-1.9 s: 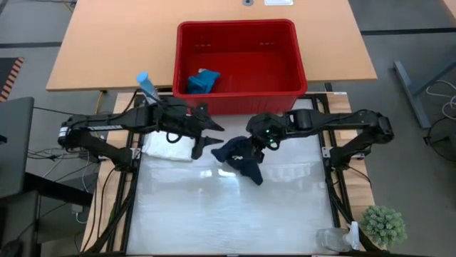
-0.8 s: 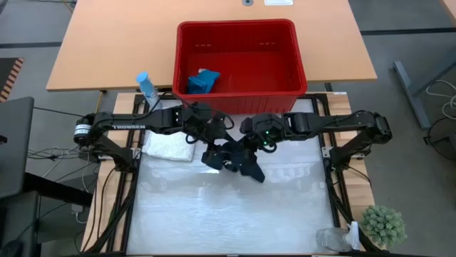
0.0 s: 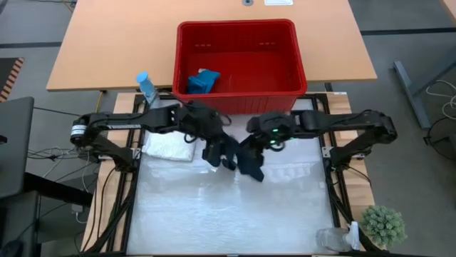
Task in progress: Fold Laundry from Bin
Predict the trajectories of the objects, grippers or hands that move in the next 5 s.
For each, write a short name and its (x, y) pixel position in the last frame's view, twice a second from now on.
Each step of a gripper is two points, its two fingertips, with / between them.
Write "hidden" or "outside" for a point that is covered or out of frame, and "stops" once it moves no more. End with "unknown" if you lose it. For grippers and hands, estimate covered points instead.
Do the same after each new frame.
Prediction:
dark navy garment: (234, 155) (217, 134) (209, 129) (205, 128) (203, 127) (204, 126) (207, 129) (214, 150) (220, 166) (227, 161) (234, 156)
robot's left gripper: (231, 137)/(231, 137) (220, 115)/(220, 115) (208, 110)/(208, 110) (203, 108)/(203, 108) (204, 106)/(204, 106) (203, 105)/(203, 106) (199, 109)/(199, 109) (204, 134)/(204, 134) (213, 142)/(213, 142) (227, 136)/(227, 136) (233, 126)/(234, 128)
robot's right gripper: (238, 149)/(239, 146) (250, 155)/(252, 152) (231, 162)/(237, 148) (219, 145)/(226, 129) (214, 144)/(220, 129) (213, 142)/(216, 136) (235, 132)/(235, 131) (241, 159)/(242, 158) (252, 166)/(252, 166) (265, 160)/(265, 160) (271, 157)/(272, 156)

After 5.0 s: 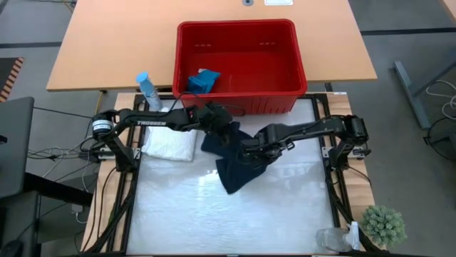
dark navy garment: (234, 156) (243, 156) (247, 154) (247, 154) (251, 154) (253, 155) (244, 155) (227, 156) stops
robot's left gripper: (233, 126)/(234, 128) (232, 123)/(234, 131) (230, 148)/(231, 155) (235, 162)/(236, 165) (238, 166)/(238, 166) (237, 174)/(237, 174) (217, 168)/(217, 168) (203, 163)/(203, 163) (209, 152)/(209, 152) (208, 152)/(208, 152) (211, 161)/(211, 161)
robot's right gripper: (271, 157)/(272, 156) (277, 151)/(278, 151) (278, 148)/(279, 148) (277, 150)/(278, 150) (277, 150)/(284, 147) (278, 145)/(287, 139) (277, 145)/(285, 139) (261, 142)/(268, 134) (232, 151)/(236, 142) (227, 154)/(232, 146) (234, 148)/(235, 147)

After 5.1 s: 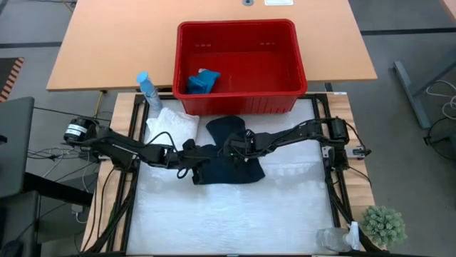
dark navy garment: (228, 155) (228, 155) (228, 155) (229, 155) (229, 155) (229, 156) (230, 159) (235, 166) (236, 168) (239, 174) (240, 179)
robot's left gripper: (210, 161)/(210, 161) (214, 165)/(214, 165) (214, 167)/(214, 167) (214, 167)/(214, 167) (214, 166)/(214, 166) (214, 165)/(214, 165) (214, 164)/(214, 164) (213, 164)/(213, 164) (214, 164)/(214, 164) (217, 170)/(217, 170) (218, 167)/(218, 167)
robot's right gripper: (233, 149)/(233, 149) (229, 150)/(230, 147) (233, 147)/(231, 137) (228, 146)/(226, 137) (235, 148)/(232, 141) (234, 145)/(234, 144) (235, 153)/(235, 153) (245, 163)/(244, 163) (249, 167)/(249, 166) (253, 182)/(252, 181) (264, 201)/(264, 200)

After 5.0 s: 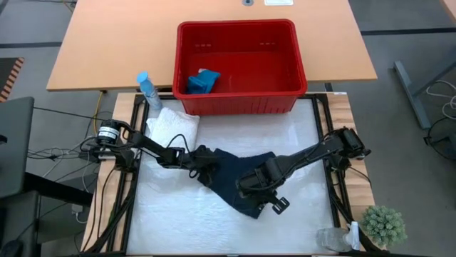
robot's left gripper: (218, 167)/(218, 167) (226, 159)/(226, 159) (227, 167)/(227, 167) (226, 181)/(226, 181) (221, 188)/(221, 188) (222, 187)/(222, 187) (223, 186)/(223, 186) (221, 185)/(221, 185) (221, 182)/(221, 182) (230, 185)/(230, 185) (244, 211)/(244, 211)
robot's right gripper: (264, 201)/(264, 200) (263, 191)/(262, 190) (259, 193)/(259, 193) (255, 189)/(255, 188) (252, 189)/(252, 188) (253, 193)/(253, 192) (254, 198)/(253, 197) (260, 203)/(260, 202) (272, 203)/(272, 203) (265, 195)/(265, 194) (259, 197)/(258, 196)

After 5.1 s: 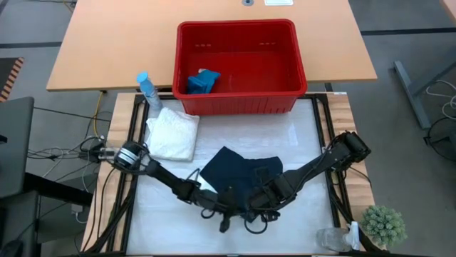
dark navy garment: (242, 181) (242, 183) (242, 183) (245, 185) (249, 186) (251, 186) (251, 183) (251, 180) stops
robot's left gripper: (247, 214)/(247, 214) (252, 220)/(252, 220) (236, 222)/(236, 222) (224, 210)/(224, 210) (225, 201)/(225, 201) (228, 210)/(228, 210) (220, 204)/(220, 204) (223, 195)/(223, 195) (222, 193)/(222, 193) stops
robot's right gripper: (258, 196)/(258, 195) (257, 202)/(257, 201) (262, 211)/(262, 210) (256, 219)/(256, 217) (251, 220)/(251, 219) (246, 213)/(246, 212) (244, 211)/(244, 210) (234, 202)/(233, 201) (227, 196)/(226, 195) (226, 196)/(226, 195) (222, 194)/(222, 193)

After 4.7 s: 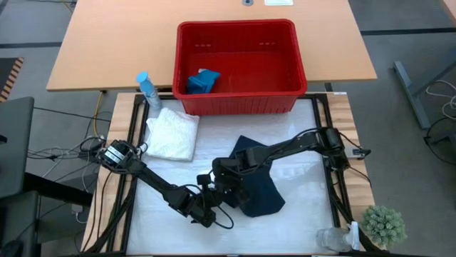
robot's left gripper: (220, 192)/(220, 192) (221, 192)/(221, 192) (217, 188)/(217, 188) (205, 186)/(205, 186) (208, 187)/(208, 187) (208, 187)/(208, 187) (207, 189)/(207, 189) (210, 185)/(210, 185) stops
robot's right gripper: (225, 193)/(224, 192) (220, 192)/(220, 191) (217, 186)/(217, 185) (214, 183)/(214, 182) (211, 182)/(211, 181) (209, 183)/(208, 182) (210, 184)/(210, 183) (211, 185)/(210, 183) (211, 186)/(209, 182) (212, 187)/(209, 179) (209, 186)/(205, 178)

